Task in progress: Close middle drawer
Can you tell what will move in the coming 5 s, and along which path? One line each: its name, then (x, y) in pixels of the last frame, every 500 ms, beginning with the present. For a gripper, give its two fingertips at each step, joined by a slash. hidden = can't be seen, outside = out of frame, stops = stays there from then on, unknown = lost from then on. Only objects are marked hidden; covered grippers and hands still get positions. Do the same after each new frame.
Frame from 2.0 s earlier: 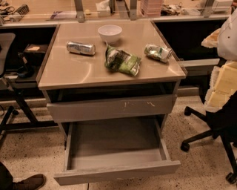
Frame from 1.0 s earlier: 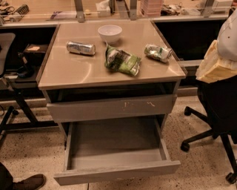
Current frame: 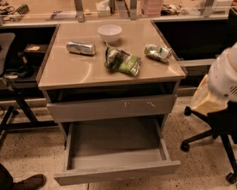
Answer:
robot gripper: (192, 108)/(191, 105) (182, 140)/(181, 136) (178, 155)/(177, 151) (175, 166)/(174, 162) (170, 177)/(169, 174) (164, 187)/(163, 186) (156, 189)/(155, 189) (152, 189)/(150, 188) (151, 187)/(149, 184) (152, 181)/(149, 178) (152, 176)/(149, 173)

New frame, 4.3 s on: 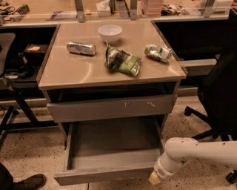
grey wooden drawer: (116, 150) (115, 148) (115, 145) (115, 141) (114, 137) (114, 134) (114, 134) (114, 134) (114, 134) (113, 130) (113, 126)
robot gripper: (152, 183)/(149, 180) (152, 177)/(149, 175) (151, 171)/(148, 168) (149, 163)/(146, 161) (146, 157)/(143, 154) (144, 153)/(141, 151) (145, 153)/(142, 150) (147, 153)/(144, 150) (147, 152)/(145, 149) (147, 148)/(145, 145) (146, 143)/(144, 140)

